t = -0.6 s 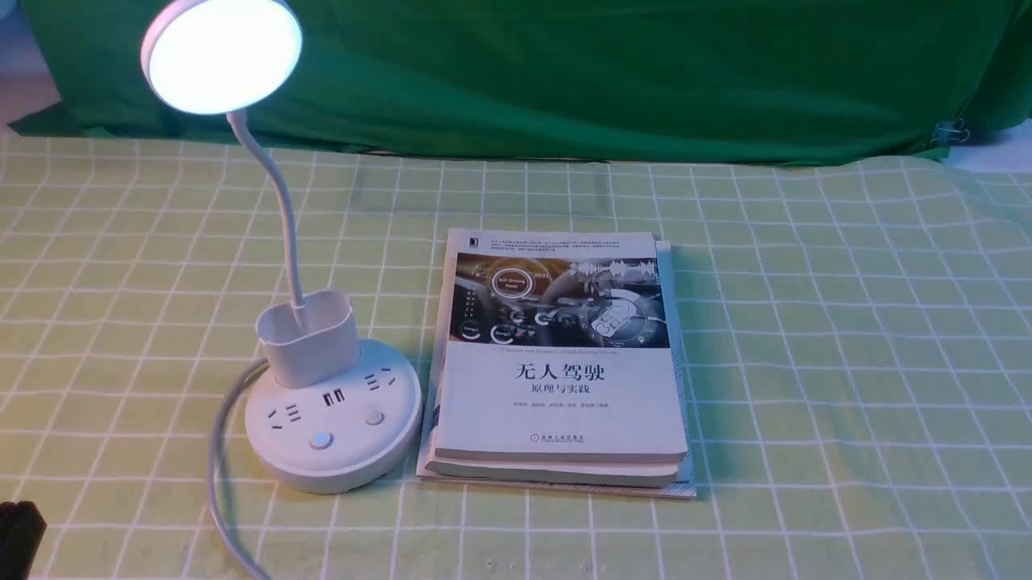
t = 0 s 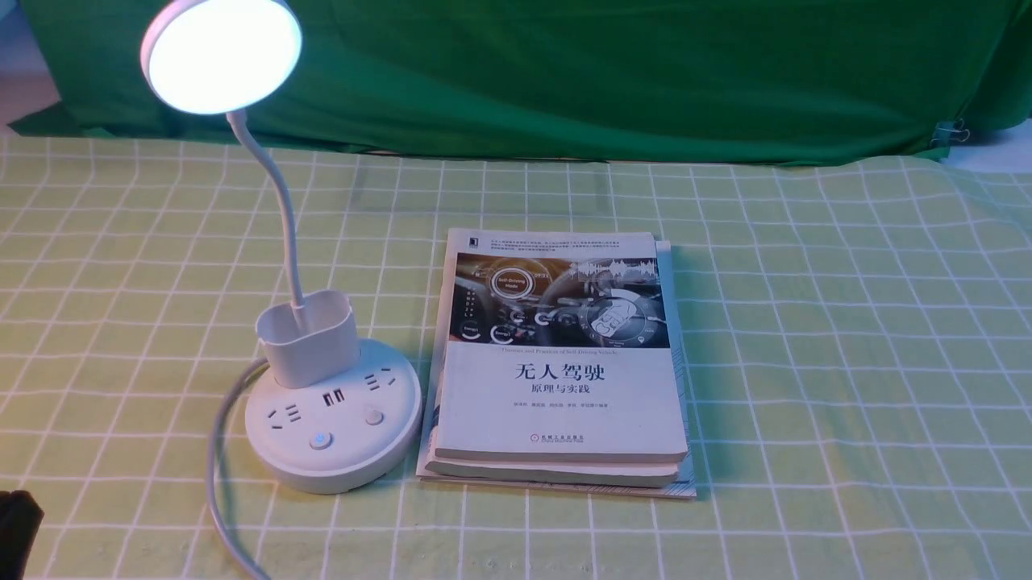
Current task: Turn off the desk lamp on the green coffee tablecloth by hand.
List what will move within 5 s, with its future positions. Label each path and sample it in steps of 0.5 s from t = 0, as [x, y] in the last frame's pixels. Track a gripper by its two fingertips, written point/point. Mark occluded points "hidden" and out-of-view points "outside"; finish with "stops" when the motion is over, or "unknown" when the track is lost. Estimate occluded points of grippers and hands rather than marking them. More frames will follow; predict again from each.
robot's left gripper: outside/[3, 509] outside [179, 449]/[181, 449] [330, 448]/[330, 448] [359, 428]/[359, 428] [365, 421]/[366, 421] [384, 405]/[385, 405] [388, 408]/[388, 408] [383, 410]/[384, 410] [382, 397]/[383, 397] [326, 410]/[326, 410]

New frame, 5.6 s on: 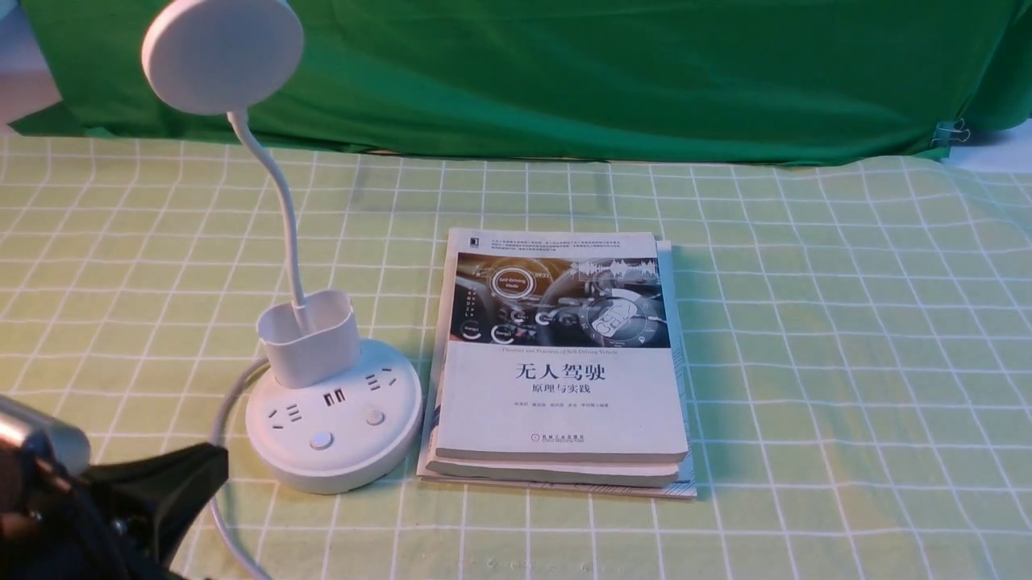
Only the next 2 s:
robot's left gripper: [210, 466]/[211, 466] [161, 465]/[161, 466] outside outside outside

